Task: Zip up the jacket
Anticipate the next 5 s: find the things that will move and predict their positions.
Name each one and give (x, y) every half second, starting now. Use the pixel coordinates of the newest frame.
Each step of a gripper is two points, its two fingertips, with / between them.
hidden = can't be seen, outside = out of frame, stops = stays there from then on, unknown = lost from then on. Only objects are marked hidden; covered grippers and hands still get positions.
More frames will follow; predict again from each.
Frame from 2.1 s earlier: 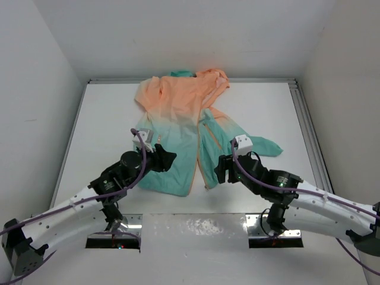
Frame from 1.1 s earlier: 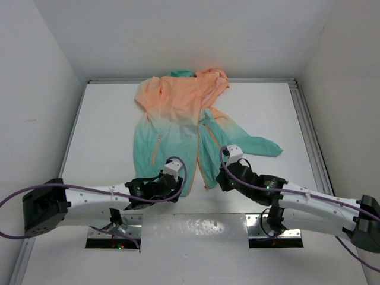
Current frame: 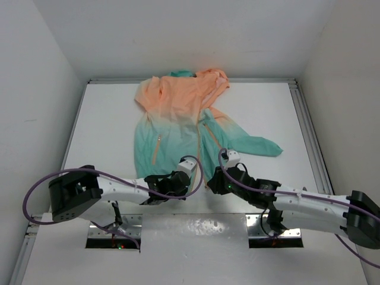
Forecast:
robot's left gripper: (186, 187)/(187, 188) (190, 176)/(191, 176) (188, 175)/(189, 176) (187, 176)/(189, 177) (187, 177)/(190, 179) (185, 177)/(190, 180) (186, 176)/(191, 179) (185, 178)/(190, 180) (186, 180)/(191, 183) (188, 179)/(190, 180) (187, 178)/(188, 178)
robot's right gripper: (208, 183)/(212, 182) (197, 177)/(205, 177) (192, 173)/(197, 173) (190, 172)/(194, 172) (192, 172)/(192, 172) (194, 168)/(194, 168) (189, 175)/(189, 175) stops

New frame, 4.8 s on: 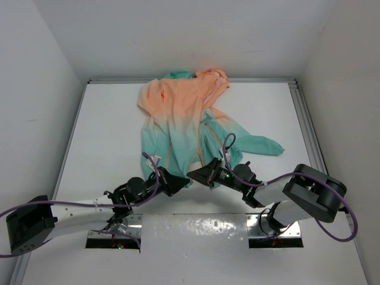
robot's left gripper: (188, 178)/(189, 179) (184, 176)/(185, 177) (184, 167)/(186, 168) (182, 165)/(184, 166) (182, 165)/(183, 166) (182, 165)/(183, 166) (181, 165)/(183, 166) (183, 167)/(185, 167) (189, 164)/(190, 164) stops
robot's right gripper: (188, 173)/(188, 174) (192, 169)/(193, 172) (210, 173)/(210, 173) (212, 181)/(214, 180) (214, 183)/(219, 181) (213, 185)/(219, 183) (212, 184)/(212, 183) (205, 175)/(205, 175) (204, 162)/(204, 162) (204, 162)/(204, 162) (203, 166)/(203, 166)

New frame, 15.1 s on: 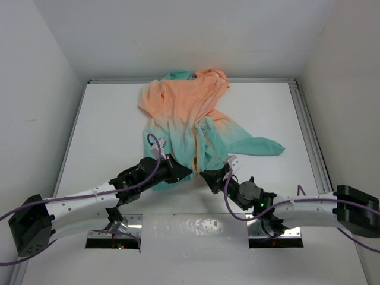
orange and teal jacket: (192, 129) (192, 129) (191, 129) (191, 129) (191, 130) (191, 130) (191, 130) (191, 133) (192, 137) stops
robot's left gripper: (190, 169)/(191, 169) (190, 170)/(191, 169) (190, 170)/(191, 170) (189, 171)/(190, 171) (188, 173)/(189, 173) (185, 176)/(186, 176) (187, 178)/(189, 178) (191, 186)/(193, 187) (186, 203)/(188, 203) stops
robot's right gripper: (201, 171)/(202, 171) (201, 171)/(202, 170) (200, 169)/(200, 169) (197, 168)/(197, 168) (191, 166)/(192, 166) (192, 167)/(192, 167) (193, 168)/(193, 168) (199, 176)/(200, 176) (203, 188)/(204, 188) (197, 206)/(199, 204) (191, 206)/(193, 204)

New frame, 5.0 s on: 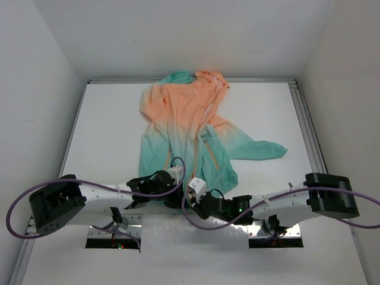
robot's left gripper: (187, 205)/(189, 206) (189, 205)/(191, 205) (190, 206)/(191, 206) (191, 200)/(192, 200) (191, 200)/(192, 200) (191, 200)/(192, 200) (190, 197)/(191, 198) (189, 193)/(190, 193) (191, 190)/(192, 190) stops
robot's right gripper: (191, 206)/(193, 204) (194, 204)/(198, 200) (194, 200)/(197, 196) (196, 201)/(200, 197) (194, 201)/(197, 197) (195, 202)/(199, 197) (194, 201)/(198, 197) (201, 205)/(202, 204) (198, 197)/(202, 194) (193, 200)/(197, 195) (194, 198)/(198, 193)

